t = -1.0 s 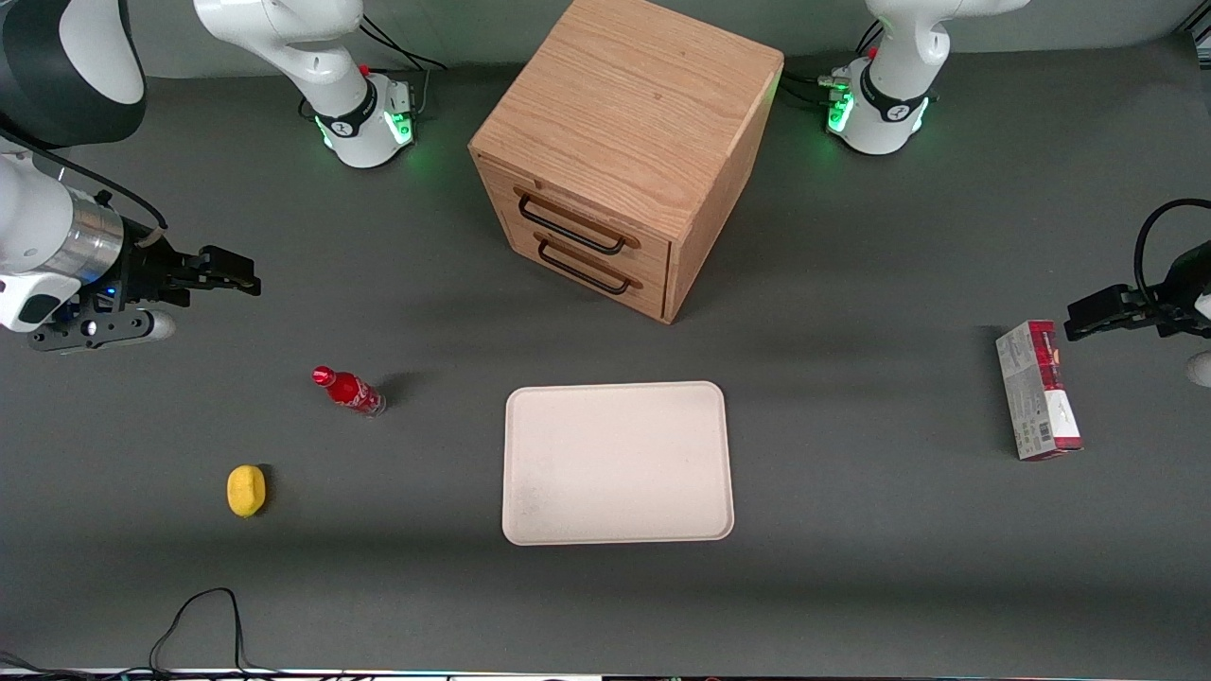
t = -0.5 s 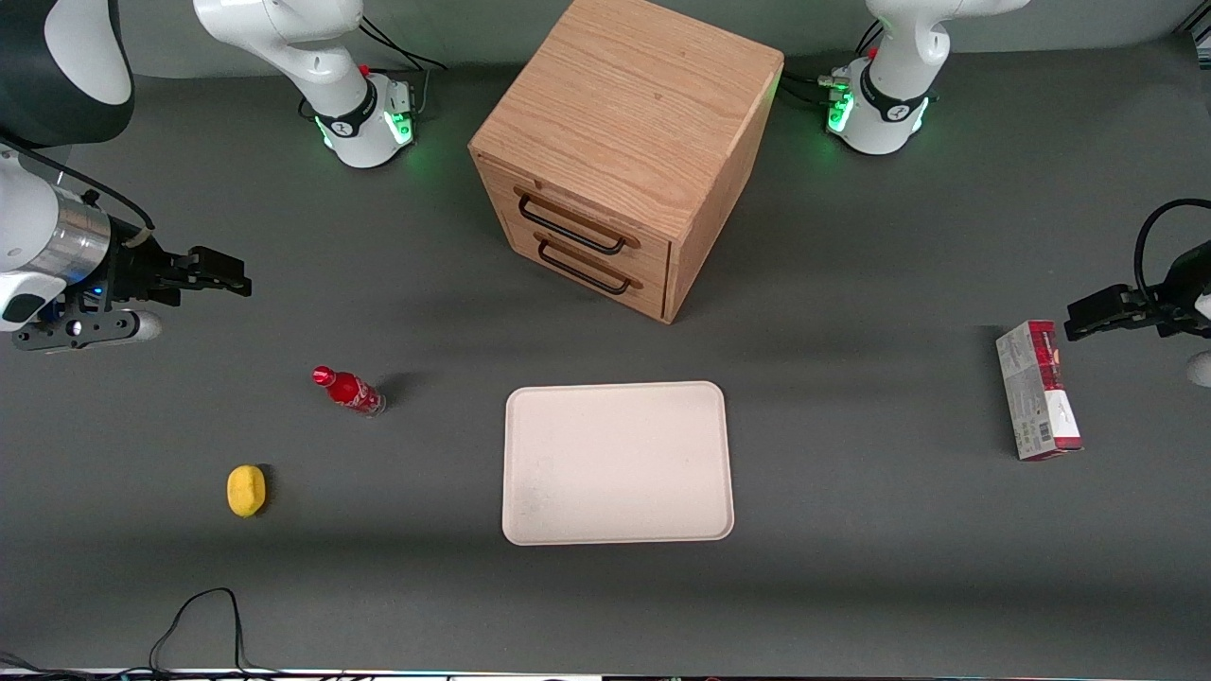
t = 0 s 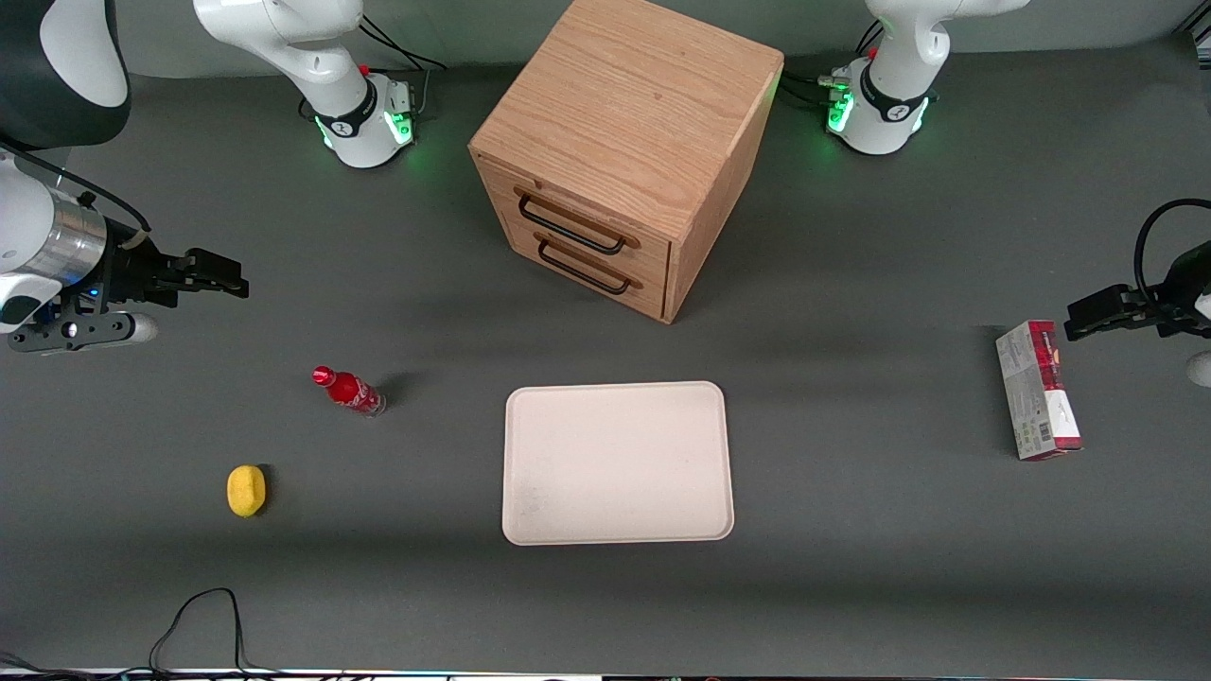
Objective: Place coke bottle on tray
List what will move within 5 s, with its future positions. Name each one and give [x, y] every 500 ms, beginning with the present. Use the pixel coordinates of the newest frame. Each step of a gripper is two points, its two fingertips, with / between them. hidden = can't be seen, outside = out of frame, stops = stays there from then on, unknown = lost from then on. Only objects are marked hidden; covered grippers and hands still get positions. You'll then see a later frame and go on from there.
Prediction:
gripper: [179, 300]/[245, 291] [182, 296]/[247, 287] [174, 256]/[242, 244] [185, 253]/[251, 241] [255, 327]/[312, 319] [284, 369]/[338, 363] [314, 378]/[366, 372] [312, 378]/[365, 372] [309, 380]/[356, 373] [324, 379]/[342, 377] [320, 380]/[338, 377]

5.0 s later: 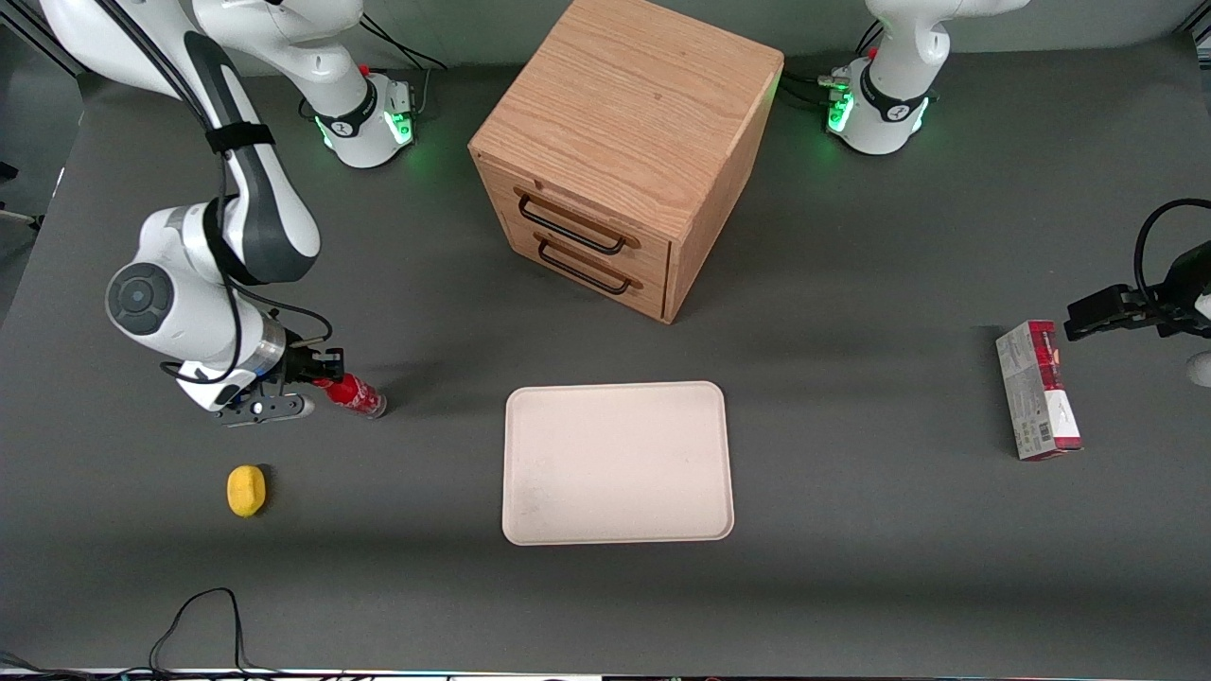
red coke bottle: [350, 392] [289, 356] [291, 363] [415, 425] [513, 483] stops
gripper: [320, 380]/[338, 377] [248, 347]/[270, 343] [228, 345]/[252, 343] [389, 413]/[410, 417] [488, 462]/[507, 468] [492, 467]/[510, 473] [499, 470]/[517, 476] [476, 468]/[530, 484] [444, 442]/[502, 457] [310, 376]/[376, 376] [198, 287]/[263, 278]

